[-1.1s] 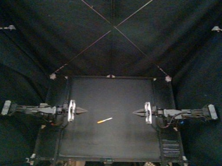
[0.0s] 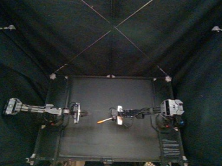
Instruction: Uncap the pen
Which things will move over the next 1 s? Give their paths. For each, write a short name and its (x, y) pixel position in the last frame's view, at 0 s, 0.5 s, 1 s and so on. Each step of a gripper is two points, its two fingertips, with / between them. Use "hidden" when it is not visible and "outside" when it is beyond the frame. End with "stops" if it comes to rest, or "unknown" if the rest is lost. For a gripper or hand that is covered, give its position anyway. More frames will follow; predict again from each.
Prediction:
left gripper: (91, 114)/(91, 115) (91, 114)/(91, 114) (94, 111)/(94, 116)
right gripper: (109, 114)/(109, 121) (106, 118)/(107, 122) (107, 117)/(107, 118)

